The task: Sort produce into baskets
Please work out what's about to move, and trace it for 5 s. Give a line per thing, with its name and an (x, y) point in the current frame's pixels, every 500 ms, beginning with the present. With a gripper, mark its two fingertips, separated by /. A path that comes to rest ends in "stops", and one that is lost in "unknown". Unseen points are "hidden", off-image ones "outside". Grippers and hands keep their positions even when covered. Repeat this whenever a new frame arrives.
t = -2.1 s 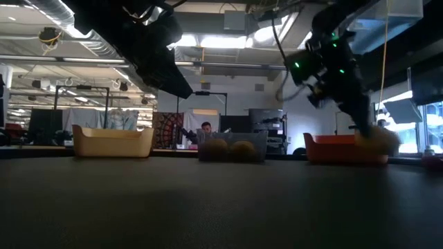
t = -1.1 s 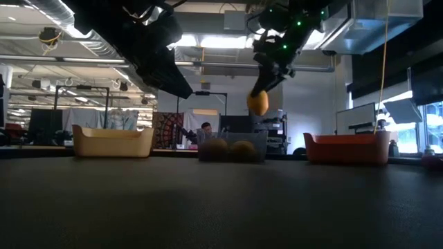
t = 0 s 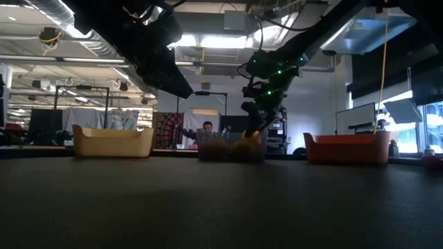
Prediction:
yellow lemon: (251, 140) (246, 149) stops
left gripper: (186, 98)/(192, 92) (184, 99)/(190, 93) (156, 109)/(161, 106) (93, 95)/(99, 91) outside outside outside outside outside outside outside
right gripper: (246, 137)/(257, 133) (246, 114)/(256, 112) (250, 88)/(254, 89) (275, 107)/(285, 111) (282, 120)/(295, 125) stops

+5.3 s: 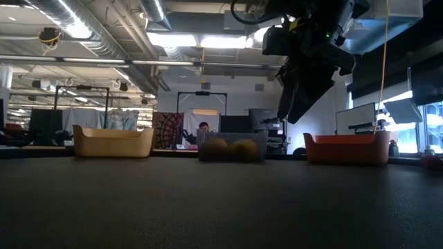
small red fruit: hidden hidden hidden (121, 88) (138, 97) (136, 114) (135, 134) hidden hidden hidden hidden
left gripper: outside outside outside (120, 91)/(127, 87) (138, 99)/(141, 96) (139, 117)/(136, 113) (138, 133)/(133, 130) (143, 129)/(135, 126) (156, 111)/(148, 109) (165, 100)/(158, 99) (169, 97)/(163, 96)
right gripper: (279, 119)/(291, 124) (279, 118)/(291, 125) (280, 117)/(290, 126) (280, 116)/(288, 127) (281, 116)/(286, 128) (284, 121)/(289, 131) (284, 121)/(289, 131) (280, 121)/(284, 129) (305, 112)/(310, 118) (343, 110)/(351, 118) (377, 118)/(387, 128)

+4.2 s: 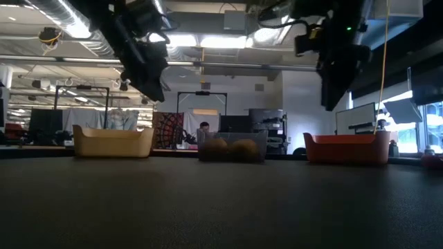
small dark red fruit: (433, 162) (433, 162) (433, 162) (433, 162) (433, 162) (416, 156) (395, 149) (374, 142) (324, 108) (266, 66) (252, 43)
left gripper: (163, 102)/(155, 100) (167, 99)/(160, 98) (171, 95)/(165, 95) (172, 95)/(165, 95) (172, 95)/(165, 95) (173, 94)/(167, 94) (175, 92)/(168, 93) (176, 91)/(170, 92) (188, 74)/(187, 72) (202, 53)/(207, 48) (224, 42)/(228, 37)
right gripper: (323, 106)/(329, 111) (357, 113)/(365, 122) (390, 121)/(401, 132) (408, 131)/(423, 147) (424, 144)/(440, 161) (411, 146)/(425, 158) (390, 145)/(401, 152) (370, 143)/(378, 146) (318, 106)/(325, 111) (259, 60)/(265, 68) (247, 34)/(251, 46)

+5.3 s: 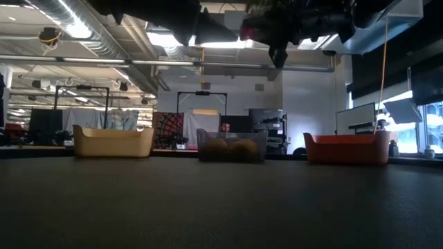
small dark red fruit: (248, 33) (245, 30) (244, 29) (241, 28) (225, 32) (201, 39) (156, 68) (141, 98) (138, 122) (136, 136) hidden
left gripper: (234, 41)/(237, 37) (241, 36)/(244, 31) (244, 33)/(246, 29) (243, 33)/(244, 28) (227, 39)/(229, 33) (200, 48)/(204, 42) (161, 74)/(157, 70) (145, 104)/(140, 100) (140, 124)/(133, 119) (139, 133)/(131, 127) (149, 114)/(140, 109)
right gripper: (243, 24)/(246, 37) (240, 21)/(244, 37) (239, 19)/(243, 38) (238, 15)/(242, 38) (260, 40)/(264, 59) (296, 85)/(301, 94) (300, 128)/(305, 131) (304, 156)/(307, 159) (303, 161)/(306, 164) (301, 164)/(305, 167) (306, 159)/(310, 162)

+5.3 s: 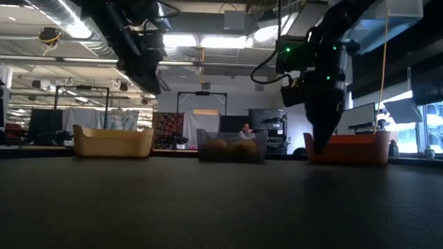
small dark produce item: hidden hidden hidden hidden hidden hidden hidden hidden hidden (425, 143) (362, 123)
right gripper: (315, 152)/(319, 155) (370, 133)/(380, 136) (408, 128)/(420, 131) (433, 138)/(442, 138) (442, 145)/(442, 145) outside outside outside outside (422, 146)/(428, 146) (358, 126)/(367, 127)

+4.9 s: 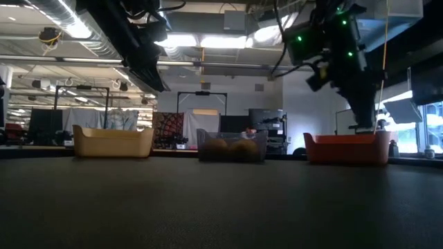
small dark produce item: (365, 123) (350, 121) hidden hidden hidden hidden hidden hidden hidden hidden hidden
left gripper: (163, 91)/(156, 90) (163, 91)/(156, 90) (163, 91)/(156, 90) (163, 91)/(156, 90) (163, 91)/(156, 90) (163, 91)/(156, 90) (164, 91)/(157, 90) (165, 88)/(158, 87) (166, 81)/(160, 83) stops
right gripper: (361, 127)/(370, 127) (347, 124)/(354, 127) (346, 124)/(353, 124) (346, 124)/(352, 122) (345, 124)/(352, 119) (351, 109)/(361, 109) (366, 95)/(382, 98) (410, 86)/(433, 84) outside outside outside

